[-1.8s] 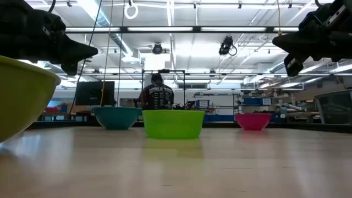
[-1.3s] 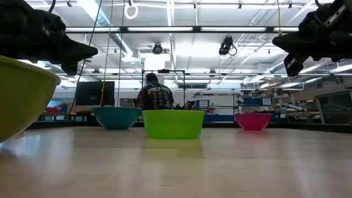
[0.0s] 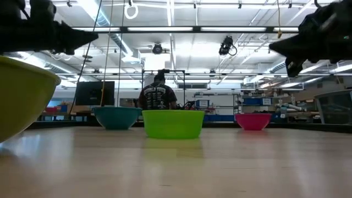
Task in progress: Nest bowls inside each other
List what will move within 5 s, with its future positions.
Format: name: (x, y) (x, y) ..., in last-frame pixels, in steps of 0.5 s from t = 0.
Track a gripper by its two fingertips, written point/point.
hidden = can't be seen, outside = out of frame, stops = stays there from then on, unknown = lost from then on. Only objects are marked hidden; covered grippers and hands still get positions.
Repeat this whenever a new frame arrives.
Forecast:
light blue bowl: hidden hidden hidden hidden hidden (223, 53) (181, 67) (144, 55) (90, 55) (44, 58) hidden
robot's left gripper: (97, 35)/(97, 35) (95, 47)/(95, 46) (101, 41)/(101, 41) (92, 51)/(91, 41) (93, 66)/(92, 54) (123, 43)/(124, 26) (139, 42)/(146, 34) (137, 58)/(142, 55) (89, 64)/(89, 64) (12, 54)/(11, 53) (1, 78)/outside
robot's right gripper: (268, 49)/(267, 50) (264, 47)/(264, 48) (280, 78)/(281, 79) outside outside (273, 68)/(274, 69) (205, 67)/(205, 67) (178, 48)/(180, 48) outside (152, 33)/(161, 41) (144, 89)/(153, 94)

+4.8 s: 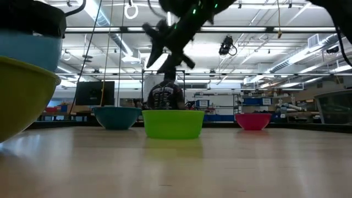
teal bowl: (117, 118) (117, 118) (117, 118) (117, 118) (117, 114) (114, 114) (111, 117) (111, 117) (110, 114) (75, 78) (19, 44)
robot's left gripper: (2, 76)/outside (0, 72)/outside (41, 61)/(42, 45) (91, 79)/(89, 79) (93, 84)/(92, 85) (94, 84)/(92, 85) (103, 86)/(101, 87) (116, 101)/(113, 103) (113, 115)/(111, 116) (84, 65)/(83, 65) outside
robot's right gripper: (148, 70)/(157, 75) (140, 100)/(148, 105) (142, 100)/(150, 106) (131, 89)/(139, 93) (124, 100)/(128, 97) (127, 110)/(130, 107) (130, 111)/(133, 108) (142, 63)/(147, 66) (150, 66)/(155, 71) (158, 75)/(164, 79) (185, 91)/(191, 91)

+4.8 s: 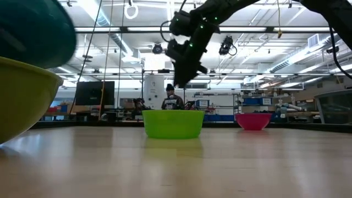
teal bowl: (30, 31) (3, 63) hidden hidden hidden hidden hidden hidden hidden hidden hidden
lime green bowl: (173, 124) (173, 124) (173, 124) (173, 124) (173, 124) (181, 124) (165, 84) (158, 66) (153, 58) (119, 52) (23, 42)
robot's left gripper: outside outside outside (75, 21)/(78, 6) (98, 35)/(105, 23) (99, 40)/(107, 30) (123, 35)/(129, 25) (139, 51)/(145, 45) (138, 57)/(139, 57) (116, 56)/(116, 56) (7, 49)/(7, 49)
robot's right gripper: (174, 86)/(179, 88) (191, 93)/(197, 93) (210, 92)/(215, 92) (209, 104)/(214, 109) (187, 105)/(195, 109) (192, 131)/(196, 132) (174, 81)/(175, 81) (172, 67)/(172, 67) (165, 49)/(166, 49) (147, 21)/(154, 27) (179, 55)/(188, 58)

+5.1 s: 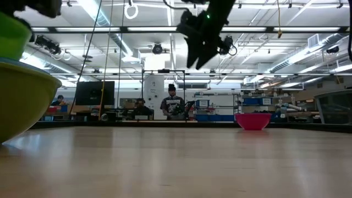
pink bowl: (253, 121) (253, 121) (251, 119) (249, 118) (249, 121) (251, 121) (187, 74) (81, 27) (21, 44) (6, 59) hidden
robot's left gripper: outside outside outside outside outside (2, 33)/outside (12, 34)/(8, 18) (18, 36)/(15, 23) (27, 36)/(26, 23) (30, 35)/(31, 22) (44, 29)/(47, 15)
robot's right gripper: (188, 67)/(197, 68) (221, 100)/(227, 99) (239, 107)/(245, 106) (246, 123)/(251, 122) (237, 111)/(243, 109) (243, 123)/(247, 123) (192, 86)/(193, 87) outside outside outside/(26, 25) (36, 39)/(59, 55)

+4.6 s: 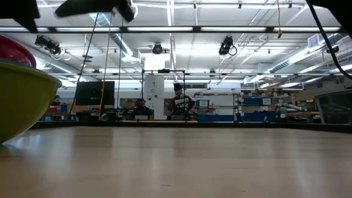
robot's left gripper: (35, 33)/(37, 19) (45, 29)/(47, 16) (45, 30)/(48, 17) outside (122, 8)/(122, 8) (93, 29)/(93, 29) (84, 33)/(84, 33) (88, 45)/(88, 45) (90, 49)/(90, 49) stops
robot's right gripper: outside/(57, 20) (14, 31)/(39, 51) (42, 23)/(62, 43) outside outside (251, 16)/(251, 16) (270, 22)/(270, 22) (273, 43)/(273, 43) stops

